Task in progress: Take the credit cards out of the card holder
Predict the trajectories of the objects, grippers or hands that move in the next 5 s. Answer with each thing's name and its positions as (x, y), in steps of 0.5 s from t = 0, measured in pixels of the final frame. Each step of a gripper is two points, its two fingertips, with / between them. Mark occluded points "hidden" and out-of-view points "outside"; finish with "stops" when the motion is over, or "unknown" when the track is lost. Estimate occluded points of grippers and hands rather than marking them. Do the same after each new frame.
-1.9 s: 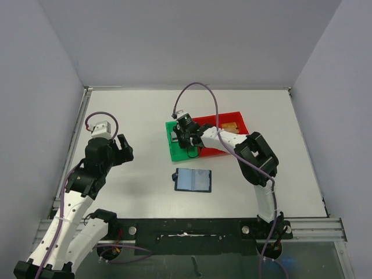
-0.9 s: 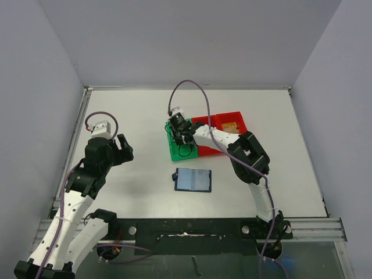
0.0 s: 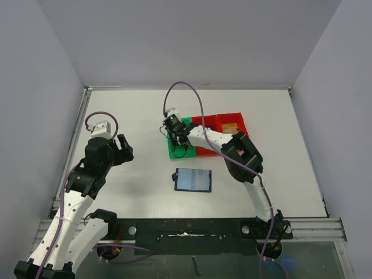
robot's left gripper: (116, 152)/(131, 148) (116, 152)/(131, 148) (116, 152)/(131, 148) (116, 152)/(131, 148) (116, 152)/(132, 148) (116, 152)/(132, 148) (117, 152)/(133, 149) (132, 153)/(146, 152) (164, 171)/(174, 171) (176, 177)/(180, 177) (179, 181)/(180, 181)
robot's right gripper: (176, 140)/(177, 139) (177, 133)/(179, 132) (177, 134)/(179, 134) (176, 139)/(178, 138) (178, 136)/(180, 136) (176, 136)/(180, 135) (180, 132)/(192, 129) (206, 160)/(225, 161) (204, 173)/(216, 176) (203, 174)/(210, 176) (202, 178)/(207, 179)

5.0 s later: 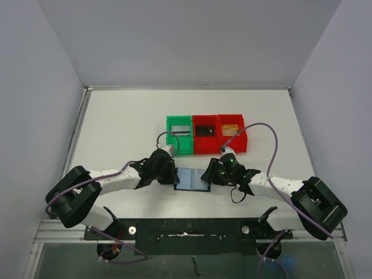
robot's left gripper: (179, 181)/(180, 181) (180, 182)/(180, 182) (179, 183)/(181, 183) (180, 185)/(181, 185) (178, 186)/(179, 186) (177, 186)/(180, 186) (177, 187)/(179, 187) (178, 188)/(179, 188) (178, 188)/(179, 188) (170, 184)/(173, 184) (175, 179)/(180, 179)
robot's right gripper: (202, 178)/(207, 179) (204, 174)/(211, 175) (201, 178)/(206, 179) (199, 177)/(202, 177) (200, 176)/(204, 176) (199, 178)/(206, 178) (198, 179)/(203, 179) (197, 180)/(200, 180) (188, 178)/(191, 178) (173, 177)/(177, 177) (199, 164)/(206, 165)

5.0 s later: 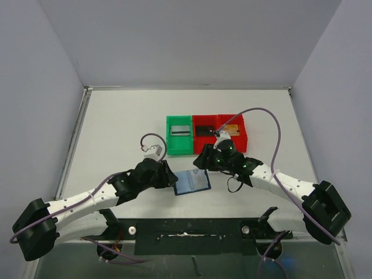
white printed credit card: (199, 180) (199, 180) (198, 180) (197, 180) (196, 180) (196, 181) (195, 181) (194, 182) (192, 183) stops
robot's left gripper: (173, 179)/(178, 179) (187, 180)/(192, 180) (192, 179)/(196, 179) (191, 183)/(194, 182) (191, 183)/(193, 182) (192, 183)/(192, 183) (192, 183)/(192, 183) (189, 184)/(189, 184) (186, 185)/(186, 185) stops
robot's right gripper: (194, 163)/(201, 164) (202, 170)/(207, 171) (201, 177)/(204, 178) (201, 179)/(203, 179) (200, 179)/(202, 179) (200, 179)/(202, 179) (200, 180)/(202, 180) (200, 180)/(201, 181) (200, 180)/(201, 180) (191, 174)/(194, 174) (192, 179)/(194, 179)

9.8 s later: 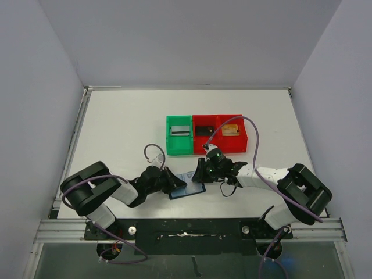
blue card holder: (186, 185) (185, 186) (184, 187) (184, 187) (183, 187) (182, 187) (180, 188) (178, 188) stops
white printed credit card: (192, 183) (191, 185) (189, 185) (189, 185) (189, 185) (187, 186) (186, 186) (184, 187) stops
robot's left gripper: (187, 184)/(187, 184) (184, 186)/(184, 186) (183, 186)/(183, 186) (183, 186)/(183, 186) (183, 186)/(183, 186) (181, 186)/(181, 186) (179, 186)/(179, 186) (178, 187)/(178, 187) (176, 185)/(176, 185) (172, 186)/(174, 185) (176, 186)/(176, 186)
robot's right gripper: (193, 180)/(195, 180) (196, 181)/(199, 181) (197, 181)/(199, 181) (190, 182)/(192, 182) (190, 181)/(192, 181) (191, 181)/(193, 181) (192, 182)/(194, 182) (185, 179)/(187, 179) (185, 180)/(187, 180) (183, 180)/(186, 180) (182, 179)/(184, 179)

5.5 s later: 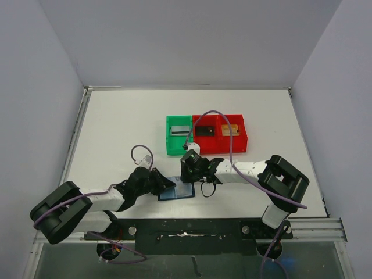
blue card holder: (176, 188) (174, 188) (171, 189) (170, 189) (167, 188) (169, 187) stops
white printed credit card: (181, 187) (180, 187) (176, 188) (174, 188) (172, 188) (172, 187) (170, 186) (170, 188) (170, 187) (167, 178) (163, 169)
robot's left gripper: (175, 185)/(176, 184) (174, 184)/(174, 184) (171, 185)/(171, 185) (168, 186)/(168, 186) (168, 186)/(168, 186) (168, 182)/(168, 182) (165, 184)/(165, 184) (165, 187)/(166, 186) (169, 189)/(170, 189) (165, 178)/(165, 178) (162, 166)/(162, 166)
robot's right gripper: (182, 179)/(184, 179) (181, 180)/(183, 179) (179, 181)/(181, 181) (180, 181)/(181, 181) (180, 188)/(184, 187) (177, 190)/(180, 191) (178, 183)/(181, 183) (175, 186)/(177, 186) (175, 186)/(177, 186) (176, 186)/(177, 186) (184, 160)/(194, 159)

